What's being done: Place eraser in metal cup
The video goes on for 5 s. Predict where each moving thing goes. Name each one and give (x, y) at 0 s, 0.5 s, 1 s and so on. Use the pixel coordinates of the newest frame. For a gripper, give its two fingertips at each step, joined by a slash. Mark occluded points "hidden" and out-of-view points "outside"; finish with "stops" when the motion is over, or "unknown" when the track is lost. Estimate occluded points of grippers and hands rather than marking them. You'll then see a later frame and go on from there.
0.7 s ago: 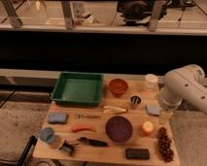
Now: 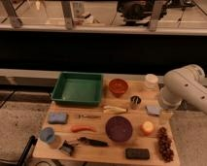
robot's right gripper: (162, 121)/(156, 97) (162, 121)/(156, 97) (163, 122)/(156, 98) (161, 130)/(154, 105) (156, 136)/(148, 111) (156, 140)/(148, 114) (155, 147)/(146, 121) (150, 151)/(142, 124) (148, 153)/(140, 126) (146, 158)/(139, 130) (145, 162)/(137, 134)

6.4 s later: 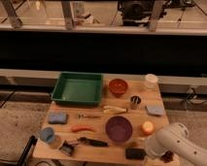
black eraser: (137, 154) (137, 154) (138, 153) (142, 147) (147, 141) (151, 134) (155, 129) (154, 128) (154, 126) (153, 124) (153, 123)
robot's right gripper: (146, 164)/(137, 139) (145, 162)/(139, 141) (143, 152)/(142, 148) (154, 140)/(153, 138) (166, 131)/(165, 127) (165, 133)/(161, 120) (162, 128)/(161, 123) (161, 130)/(158, 119) (159, 124)/(159, 122) (160, 124)/(159, 117) (158, 121)/(157, 119)

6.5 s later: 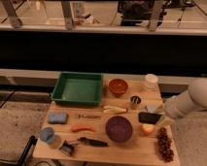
black eraser: (151, 118) (148, 116) (146, 116) (143, 114) (135, 109) (131, 104) (130, 101) (133, 99) (134, 97) stops
robot's right gripper: (156, 116)/(156, 114) (154, 114)/(153, 113) (152, 114)/(152, 113) (148, 113)/(148, 111) (139, 107)/(139, 106) (135, 102)/(135, 101) (134, 100)/(133, 98) (136, 96)/(136, 95) (138, 95)/(138, 93) (137, 94)/(137, 93) (138, 97)/(137, 90)

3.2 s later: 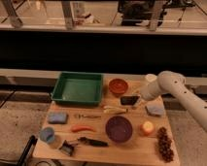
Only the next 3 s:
black eraser: (130, 100) (135, 97) (134, 97) (134, 97) (134, 95) stops
robot's right gripper: (134, 98)/(134, 97) (139, 95)/(138, 94) (138, 95)/(137, 93) (138, 94)/(138, 93) (139, 99)/(138, 87) (141, 102)/(138, 83) (140, 102)/(137, 83)

